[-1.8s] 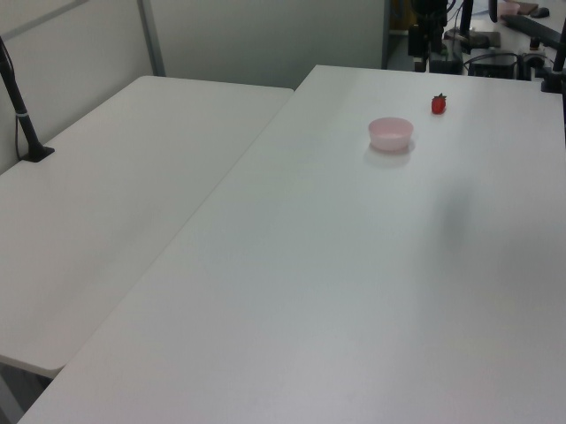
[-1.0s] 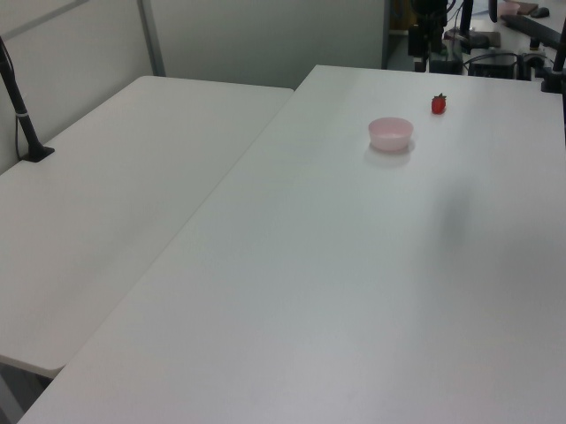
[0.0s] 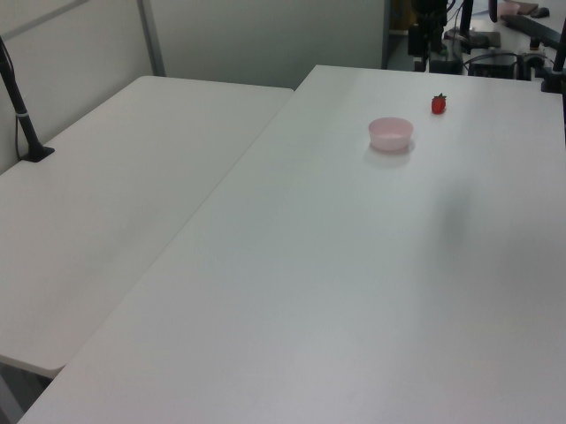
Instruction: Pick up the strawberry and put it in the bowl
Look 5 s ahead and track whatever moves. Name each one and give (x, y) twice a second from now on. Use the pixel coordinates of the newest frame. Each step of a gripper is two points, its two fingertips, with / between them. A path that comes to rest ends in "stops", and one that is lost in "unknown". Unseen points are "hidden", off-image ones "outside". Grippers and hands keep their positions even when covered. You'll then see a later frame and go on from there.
gripper: (436, 52)/(421, 71) (436, 52)/(421, 71) (436, 52)/(421, 71) (435, 52)/(421, 71) (445, 45)/(430, 63) (467, 33)/(450, 48) (468, 55)/(448, 68) (468, 76)/(443, 83) (458, 93)/(433, 97) (448, 104)/(426, 107) (437, 106)/(427, 107)

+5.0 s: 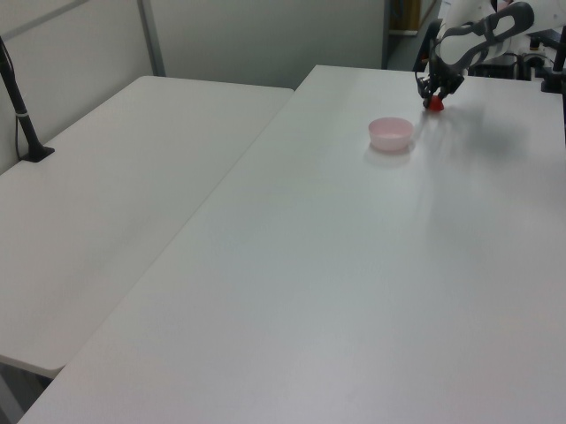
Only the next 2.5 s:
red strawberry: (436, 103) (417, 84) (387, 102) (398, 133) stops
gripper: (437, 105)/(426, 107) (418, 87)/(408, 89) (387, 105)/(375, 107) (400, 95)/(373, 103) (400, 82)/(375, 95) (419, 70)/(399, 87)

